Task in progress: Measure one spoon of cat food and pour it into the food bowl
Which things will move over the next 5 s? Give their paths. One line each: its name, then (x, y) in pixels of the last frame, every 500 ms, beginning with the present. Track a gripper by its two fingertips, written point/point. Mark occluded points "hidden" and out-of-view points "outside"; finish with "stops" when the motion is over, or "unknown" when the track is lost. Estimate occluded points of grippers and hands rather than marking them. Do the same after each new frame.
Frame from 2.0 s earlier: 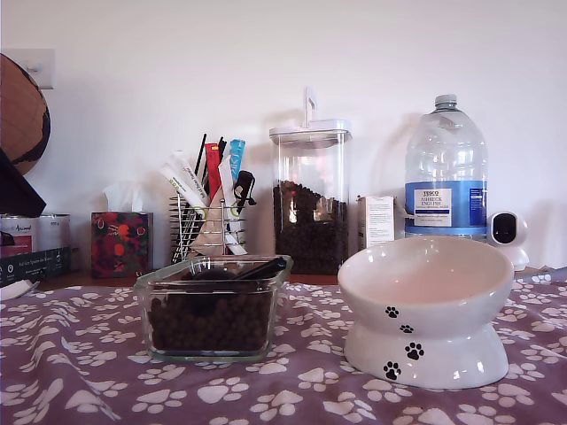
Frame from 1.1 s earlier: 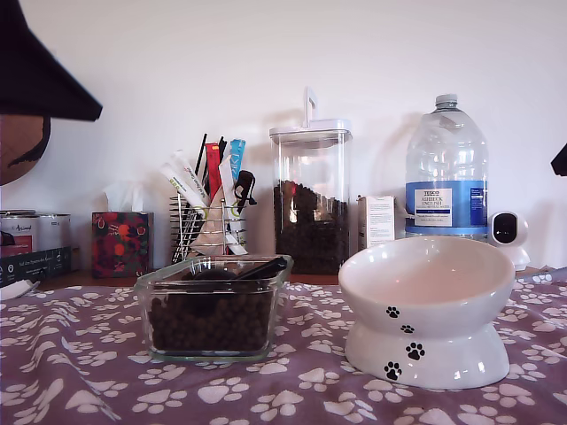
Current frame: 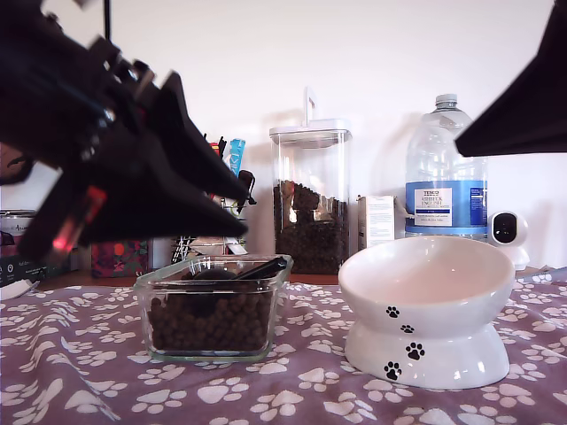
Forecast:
black measuring spoon: (230, 281) (230, 281) (230, 281) (230, 281) (230, 281) (230, 261) (230, 242) (220, 235) (203, 235) (188, 236) (199, 254)
left gripper: (245, 231)/(248, 196) (283, 238)/(290, 203) (273, 278)/(283, 232) (267, 287)/(277, 249) (276, 282)/(284, 265) (274, 241)/(281, 229) (272, 201)/(278, 192) (253, 180)/(258, 174) (223, 174)/(229, 167) (183, 182)/(189, 175) (114, 319)/(123, 312)
right gripper: (462, 156)/(455, 142) (452, 173)/(445, 158) (451, 172)/(444, 157) (451, 172)/(444, 157) (451, 171)/(445, 157) (451, 172)/(445, 157) (452, 172)/(445, 157) (453, 174)/(445, 159) stops

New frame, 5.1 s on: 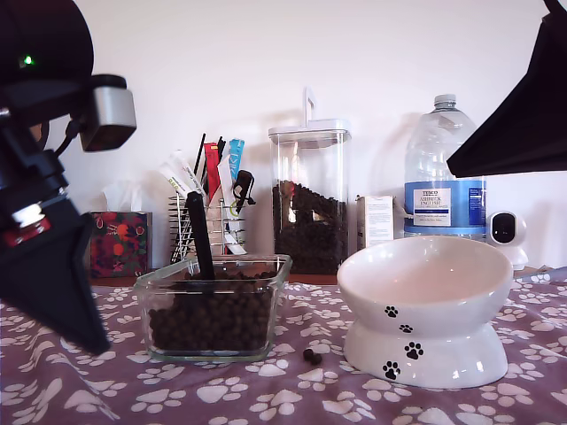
left gripper: (99, 352)/(108, 345) (124, 316)/(134, 308) (112, 240)/(152, 224) (88, 205)/(120, 194) outside (156, 99)/(205, 69) (166, 200)/(238, 163) (155, 229)/(229, 193) (191, 243)/(261, 208) (187, 253)/(250, 222) (182, 265)/(243, 238)
right gripper: (454, 177)/(447, 162) (452, 176)/(445, 161) (452, 176)/(445, 161) (452, 174)/(445, 159) (474, 181)/(467, 167) (474, 181)/(466, 166) (474, 180)/(466, 166) (473, 179)/(466, 166) (471, 176)/(464, 162) stops

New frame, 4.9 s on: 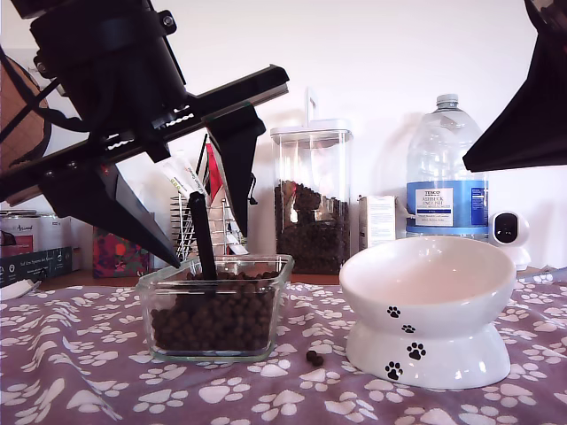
black measuring spoon: (203, 259) (203, 259) (207, 259) (206, 260) (203, 261) (200, 261) (204, 248) (210, 236) (203, 231) (200, 217) (185, 222)
left gripper: (179, 266)/(245, 236) (192, 260)/(233, 243) (195, 257)/(220, 247) (191, 257)/(210, 251) (185, 257)/(204, 253) (177, 260)/(196, 255) (176, 242)/(191, 237) (175, 225)/(186, 217) (155, 212)/(167, 200) (156, 186)/(167, 177) (147, 186)/(158, 179)

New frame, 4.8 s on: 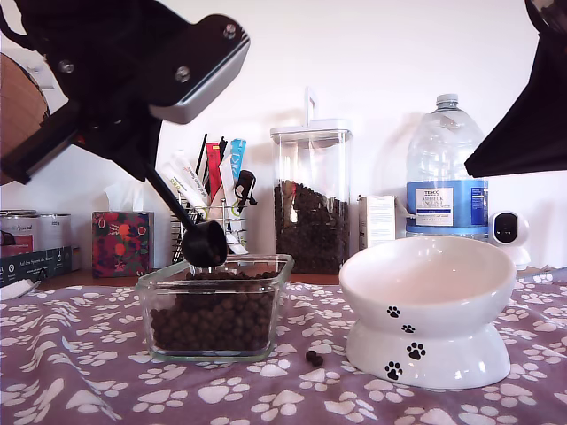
black measuring spoon: (183, 218) (189, 229) (194, 241) (203, 252) (209, 254) (212, 257) (213, 262) (212, 267) (212, 270) (212, 274) (213, 268)
spoonful of brown kibble: (229, 296) (229, 296) (229, 296) (229, 296) (229, 296) (230, 296) (232, 295) (233, 294) (235, 292) (237, 290) (237, 284)
left gripper: (143, 182)/(154, 174) (153, 193)/(165, 186) (163, 205)/(175, 199) (181, 220)/(193, 215) (195, 227)/(205, 222) (199, 232)/(208, 227) (195, 238)/(204, 233) (187, 247)/(197, 241) (184, 259)/(194, 252) (181, 271)/(191, 263) (183, 267)/(193, 258)

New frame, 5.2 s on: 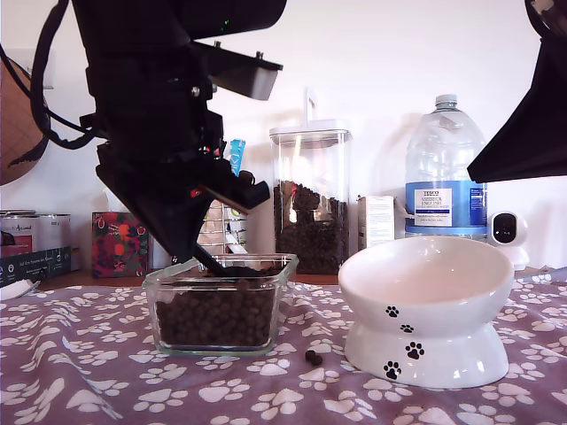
black measuring spoon: (214, 264) (213, 259) (212, 239) (212, 219) (240, 200) (308, 155) (337, 192) (365, 230) (388, 261) (388, 267) (388, 274)
spoonful of brown kibble: (237, 282) (237, 276) (238, 253) (240, 230) (277, 210) (355, 163) hidden hidden hidden hidden hidden
left gripper: (184, 261)/(195, 251) (180, 253)/(191, 243) (177, 235)/(187, 225) (174, 216)/(183, 206) (181, 199)/(190, 189) (245, 157)/(252, 146) (274, 196)/(281, 184) (303, 235)/(309, 223) (327, 267)/(333, 254) (329, 271)/(338, 257) (332, 276)/(343, 261)
right gripper: (474, 183)/(468, 168) (474, 183)/(468, 169) (474, 184)/(468, 170) (475, 184)/(469, 170) (463, 184)/(456, 169) (481, 157)/(474, 143) (491, 129)/(484, 115) (501, 102)/(494, 87) (508, 79)/(501, 63) (507, 77)/(500, 61) (506, 74)/(499, 59)

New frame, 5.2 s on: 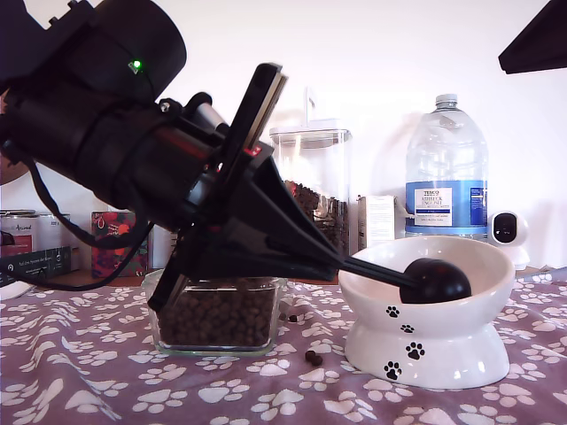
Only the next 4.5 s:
black measuring spoon: (388, 276) (374, 265) (394, 257) (394, 238) (378, 211) (379, 193) (324, 154) (230, 171) (205, 229) (214, 273)
left gripper: (333, 277)/(346, 262) (330, 261)/(338, 245) (351, 250)/(357, 234) (350, 226)/(355, 211) (333, 205)/(337, 189) (332, 194)/(337, 177) (281, 159)/(286, 143) (187, 172)/(193, 160) (161, 230)/(167, 221) (172, 277)/(177, 267)
right gripper: (506, 73)/(499, 58) (506, 73)/(499, 58) (506, 73)/(499, 58) (506, 73)/(499, 58) (506, 75)/(499, 59) (507, 78)/(500, 62) (512, 89)/(505, 74) stops

